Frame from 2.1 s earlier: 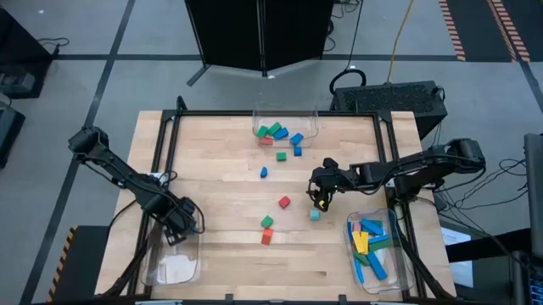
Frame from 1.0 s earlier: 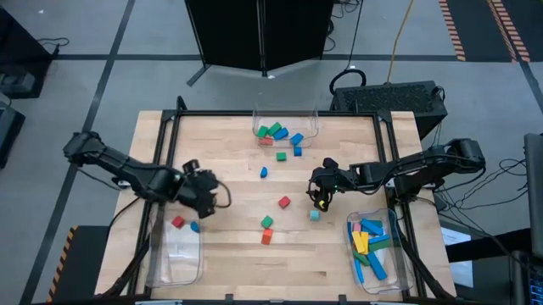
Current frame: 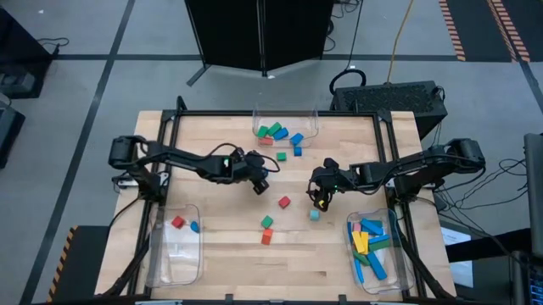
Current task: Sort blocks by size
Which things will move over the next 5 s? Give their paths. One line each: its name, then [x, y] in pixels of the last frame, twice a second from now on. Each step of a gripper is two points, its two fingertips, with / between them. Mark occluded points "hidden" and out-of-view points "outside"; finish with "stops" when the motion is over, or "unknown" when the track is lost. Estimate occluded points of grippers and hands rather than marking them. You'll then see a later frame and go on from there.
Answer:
small blue wedge block: [264, 172] hidden hidden hidden hidden [205, 187] [190, 214] hidden hidden hidden hidden
robot's left gripper: [259, 163]/[266, 173] [261, 166]/[268, 174] [264, 168]/[269, 175] [263, 170]/[266, 174] [248, 172]/[251, 176] [212, 184]/[215, 188] [189, 218]/[190, 222] [182, 223]/[183, 228] [179, 223]/[180, 229] [184, 222]/[186, 231] [174, 212]/[176, 223]
robot's right gripper: [306, 191]/[310, 181] [306, 191]/[310, 181] [307, 191]/[310, 181] [307, 191]/[310, 181] [308, 192]/[312, 182] [308, 191]/[311, 181] [307, 191]/[310, 181] [306, 191]/[309, 181] [303, 190]/[307, 180] [304, 190]/[307, 180] [299, 177]/[303, 168]

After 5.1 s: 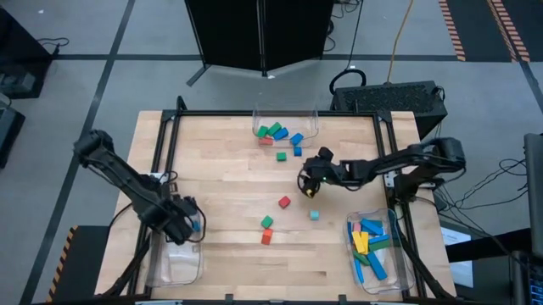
blue cube: [298, 152] [298, 152] hidden hidden hidden hidden [269, 182] [262, 192] [262, 197] stops
robot's left gripper: [178, 206]/[179, 217] [196, 179]/[201, 190] [196, 178]/[201, 189] [197, 179]/[202, 190] [197, 179]/[202, 190] [206, 182]/[210, 194] [231, 188]/[232, 199] [251, 190]/[251, 201] [261, 192]/[259, 203] [265, 195]/[263, 203] [265, 195]/[263, 203]
robot's right gripper: [299, 174]/[303, 165] [295, 159]/[303, 153] [295, 154]/[304, 150] [291, 154]/[300, 150] [293, 154]/[298, 152] [288, 165]/[293, 161] [266, 190]/[268, 184] [262, 198]/[263, 192] [263, 203]/[263, 197] stops

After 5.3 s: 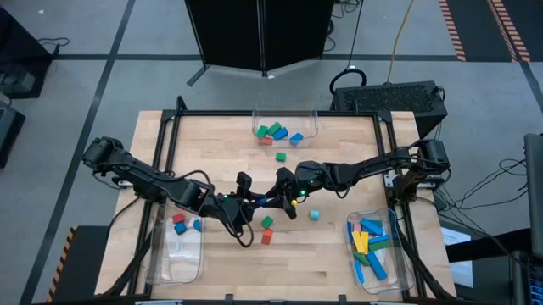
blue cube: [261, 200] hidden hidden hidden hidden hidden [190, 227] stops
robot's left gripper: [265, 196]/[263, 201] [242, 193]/[241, 198] [204, 210]/[204, 215] [189, 216]/[189, 221] [181, 219]/[182, 224] [181, 226]/[182, 230] [185, 222]/[187, 233] [172, 216]/[175, 228] [184, 204]/[188, 217] [185, 201]/[189, 213] [187, 199]/[191, 211]
robot's right gripper: [263, 206]/[262, 200] [262, 199]/[263, 190] [272, 173]/[277, 163] [275, 166]/[281, 157] [277, 169]/[281, 159] [280, 166]/[284, 154] [280, 161]/[285, 149] [277, 159]/[282, 147] [284, 158]/[289, 146] [280, 153]/[285, 141] [282, 166]/[285, 153]

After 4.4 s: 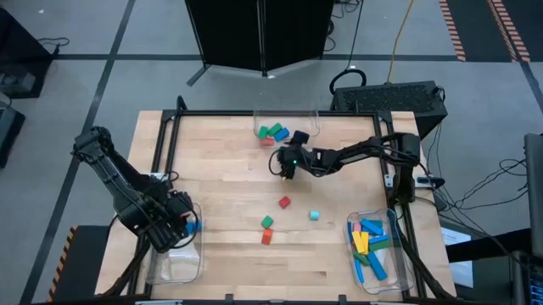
green cube: [281, 157] [281, 157] [281, 157] [280, 157] [280, 157] [279, 157] hidden hidden [256, 180] [256, 190] [257, 200]
robot's left gripper: [185, 201]/[189, 214] [186, 199]/[191, 211] [187, 198]/[192, 210] [189, 197]/[194, 210] [190, 198]/[194, 211] [190, 197]/[195, 210] [190, 197]/[195, 210] [191, 197]/[196, 209] [209, 194]/[212, 207] [226, 193]/[228, 204] [245, 197]/[246, 209]
robot's right gripper: [280, 154]/[285, 142] [281, 162]/[285, 150] [281, 166]/[286, 154] [281, 168]/[291, 160] [274, 166]/[285, 161] [274, 159]/[285, 153] [277, 152]/[288, 147] [277, 156]/[284, 153] [259, 172]/[264, 167] [252, 198]/[252, 192] [253, 206]/[252, 200]

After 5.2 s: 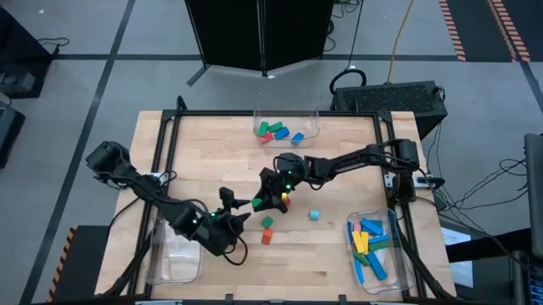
green cube: [257, 202] [257, 204] [257, 204] [249, 206] [216, 215] hidden hidden hidden hidden [183, 245] [183, 245]
robot's left gripper: [251, 201]/[251, 213] [257, 200]/[258, 212] [260, 202]/[260, 208] [251, 203]/[251, 208] [216, 213]/[216, 218] [187, 227]/[186, 233] [183, 223]/[183, 228] [177, 218]/[178, 229] [183, 216]/[183, 227] [189, 209]/[189, 221] [207, 192]/[207, 203]
robot's right gripper: [254, 209]/[252, 202] [254, 209]/[252, 202] [255, 211]/[253, 205] [253, 202]/[252, 193] [266, 204]/[267, 194] [280, 210]/[280, 198] [294, 216]/[288, 205] [291, 208]/[284, 193] [288, 208]/[282, 192] [287, 206]/[283, 194] [283, 211]/[280, 206]

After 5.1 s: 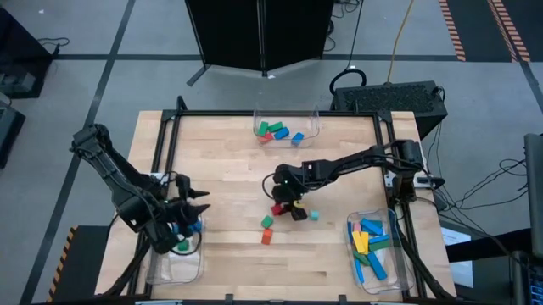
red cube: [277, 209] [260, 206] [257, 205] [256, 204] [256, 204] [246, 206] [236, 207] [227, 208] hidden [193, 212] hidden
robot's left gripper: [210, 193]/[210, 204] [232, 201]/[231, 211] [247, 202]/[244, 212] [256, 201]/[252, 211] [260, 202]/[256, 211] [260, 203]/[258, 208] [251, 200]/[250, 205] [225, 211]/[224, 216] [207, 229]/[205, 235] [191, 226]/[190, 231] [186, 227]/[185, 235]
robot's right gripper: [279, 212]/[276, 206] [262, 210]/[259, 203] [258, 208]/[256, 202] [257, 207]/[254, 201] [257, 207]/[254, 201] [257, 208]/[254, 201] [258, 202]/[255, 193] [270, 208]/[267, 199] [270, 214]/[266, 205] [272, 222]/[265, 210] [271, 224]/[263, 209]

